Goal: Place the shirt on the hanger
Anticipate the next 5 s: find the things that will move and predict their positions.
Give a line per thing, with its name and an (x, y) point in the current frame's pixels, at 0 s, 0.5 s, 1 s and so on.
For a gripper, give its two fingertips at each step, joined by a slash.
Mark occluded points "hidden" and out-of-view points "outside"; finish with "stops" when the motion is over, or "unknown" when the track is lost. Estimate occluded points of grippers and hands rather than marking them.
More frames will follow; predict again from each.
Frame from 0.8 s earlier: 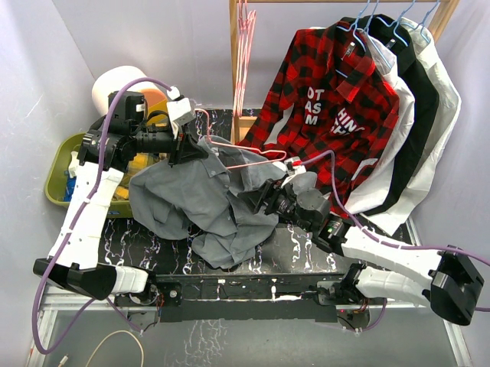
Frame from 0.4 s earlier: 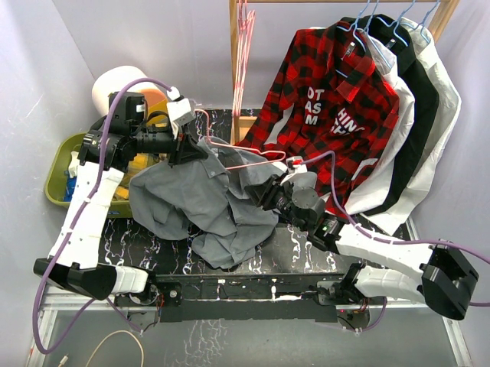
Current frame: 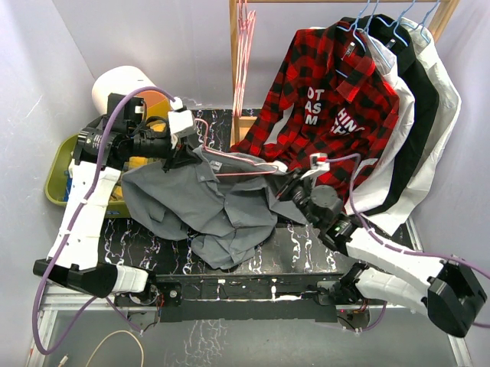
grey button-up shirt: (211, 201) (212, 200) (214, 198) (213, 198) (204, 199) (204, 207) (206, 212) (205, 215) (206, 214) stops
pink wire hanger: (211, 159) (210, 157) (208, 158) (210, 153) (203, 147) (203, 166) (205, 177) (206, 182) (207, 181) stops
robot's left gripper: (202, 158)/(202, 159) (196, 155)/(197, 156) (193, 152)/(193, 154) (194, 146)/(195, 147) (190, 143)/(191, 144) (197, 167)/(197, 169) (200, 177)/(200, 179) (202, 181)/(201, 183) (204, 180)/(204, 181) stops
robot's right gripper: (267, 174)/(268, 174) (271, 170)/(272, 170) (277, 159)/(278, 159) (275, 167)/(276, 167) (209, 186)/(210, 185) (247, 177)/(269, 164) (262, 215)/(276, 184) (259, 197)/(264, 178) (249, 194)/(250, 188) (238, 193)/(239, 190) (231, 192)/(231, 190)

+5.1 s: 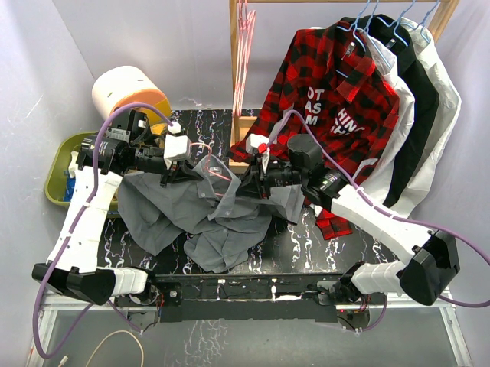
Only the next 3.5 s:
grey button-up shirt: (207, 211) (207, 209) (220, 210) (250, 198) (278, 153) (279, 130) (281, 123) (280, 131)
pink wire hanger: (207, 177) (209, 174) (241, 176) (276, 153) (307, 74) (311, 45) (314, 37) (310, 44)
robot's left gripper: (205, 176)/(205, 178) (204, 171)/(204, 177) (184, 153)/(196, 180) (126, 98)/(157, 119) (100, 109)/(133, 117) (87, 141)/(120, 136) (81, 143)/(115, 136) (82, 145)/(116, 138)
robot's right gripper: (230, 192)/(230, 190) (230, 190)/(231, 188) (263, 193)/(264, 192) (291, 180)/(292, 180) (323, 106)/(325, 105) (323, 68)/(325, 68) (323, 63)/(325, 63) (308, 73)/(329, 71)

